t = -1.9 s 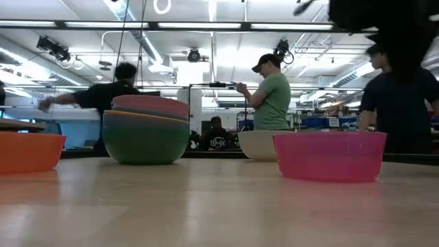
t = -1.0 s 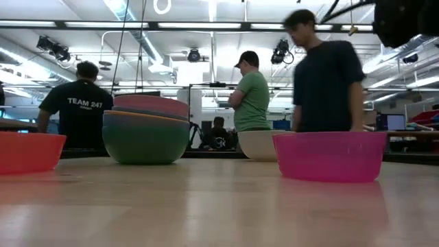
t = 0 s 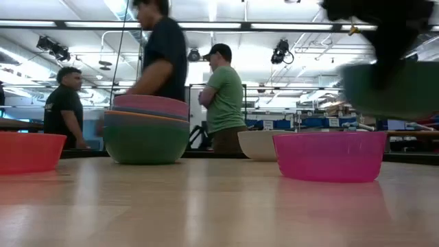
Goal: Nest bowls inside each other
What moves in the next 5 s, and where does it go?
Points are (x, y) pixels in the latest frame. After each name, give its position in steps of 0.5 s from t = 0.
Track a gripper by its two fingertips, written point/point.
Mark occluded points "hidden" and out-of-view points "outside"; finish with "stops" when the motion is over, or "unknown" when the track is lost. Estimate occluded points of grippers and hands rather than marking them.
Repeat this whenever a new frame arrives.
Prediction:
dark green bowl: (396, 89) (269, 60) (187, 51) (172, 72) (157, 93) (151, 101) (151, 103) stops
cream bowl: (267, 145) (267, 145) (267, 145) (267, 145) (267, 145) (267, 145) (267, 145) (267, 145) (267, 145) (262, 138) (240, 103)
robot's left gripper: outside (126, 4)/outside outside (108, 8)/(108, 0) (109, 20)/(109, 12) (109, 19)/(109, 12) (109, 31)/(110, 24) (138, 44)/(139, 35) (138, 43)/(139, 33) stops
robot's right gripper: (377, 92)/(377, 92) (199, 39)/(199, 39) (169, 20)/(169, 20) (156, 61)/(156, 61) (154, 65)/(159, 74) (148, 58)/(155, 66) (205, 61)/(214, 62) (259, 102)/(267, 101) (251, 123)/(259, 126) (250, 143)/(257, 143) (253, 143)/(253, 143)

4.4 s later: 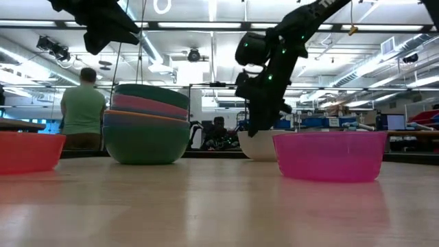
cream bowl: (266, 145) (245, 110) (223, 74) (202, 38) (184, 52) (167, 67) (157, 75) (156, 81) (156, 86) (154, 93) (153, 99)
robot's left gripper: (139, 41)/(140, 31) (139, 41)/(140, 31) (139, 40)/(140, 31) (145, 18)/(145, 8) outside outside outside outside stops
robot's right gripper: (250, 136)/(257, 137) (252, 146)/(252, 146) (230, 95)/(230, 95) (185, 22)/(185, 22) (165, 38)/(165, 38) (149, 48)/(149, 48) (146, 43)/(151, 51) (153, 56)/(159, 62) (159, 65)/(163, 71) (146, 41)/(150, 46) (162, 80)/(165, 83)

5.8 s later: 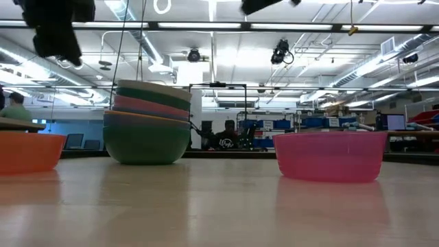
translucent orange bowl: (21, 152) (21, 152) (21, 152) (21, 152) (21, 152) (21, 152) (41, 130) (100, 63) (144, 51) (147, 85) (151, 91)
robot's left gripper: (82, 63)/(82, 54) (40, 100)/(32, 97) (45, 114)/(35, 116) (37, 125)/(32, 129) (27, 137)/(21, 141) (24, 163)/(18, 168) (48, 151)/(48, 151) (104, 59)/(104, 59) (151, 48)/(151, 48) (151, 89)/(151, 89) (151, 95)/(151, 95)
robot's right gripper: (240, 12)/(241, 13) outside outside stops

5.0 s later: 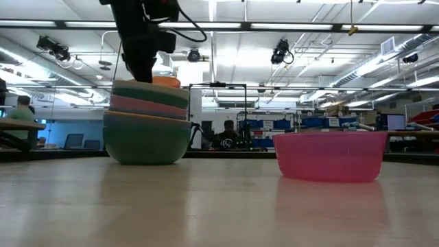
translucent magenta bowl: (330, 156) (330, 156) (330, 156) (330, 156) (330, 156) (302, 122) (274, 87) (241, 58) (186, 48) (160, 65) (157, 85)
robot's left gripper: (151, 95)/(151, 95) (155, 82)/(156, 82) (163, 42)/(163, 40) (130, 22)/(129, 18) (110, 11)/(109, 8) (104, 3)/outside outside outside outside stops
robot's right gripper: outside outside (332, 74)/(334, 76) (329, 114)/(339, 121) (338, 129)/(348, 136) (345, 146)/(354, 153) (350, 153)/(350, 153) (247, 71)/(247, 71) (194, 30)/(194, 30) (174, 77)/(174, 77) (171, 85)/(171, 85)

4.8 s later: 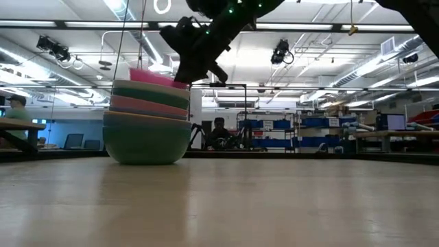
robot's left gripper: outside outside outside outside outside outside outside outside outside (107, 17)/(104, 12) (118, 53)/(115, 49)
robot's right gripper: (172, 85)/(172, 85) (167, 83)/(173, 86) (160, 47)/(167, 56) outside outside outside outside outside outside outside/(330, 4) (344, 26)/(331, 37)

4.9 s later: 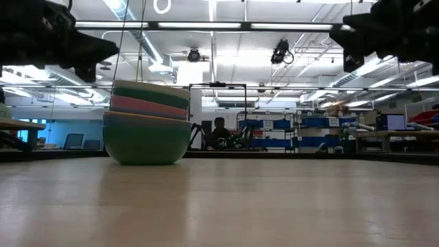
robot's left gripper: (117, 47)/(114, 43) (118, 55)/(115, 51) (118, 55)/(115, 51) (118, 55)/(115, 52) (114, 64)/(110, 61) stops
robot's right gripper: (343, 18)/(331, 30) (354, 2)/(340, 15) outside (359, 33)/(346, 44) (358, 62)/(346, 70) (351, 66)/(340, 73) (351, 70)/(341, 78) (361, 65)/(348, 74) (374, 59)/(357, 68) (355, 67)/(343, 74) (355, 67)/(343, 73)

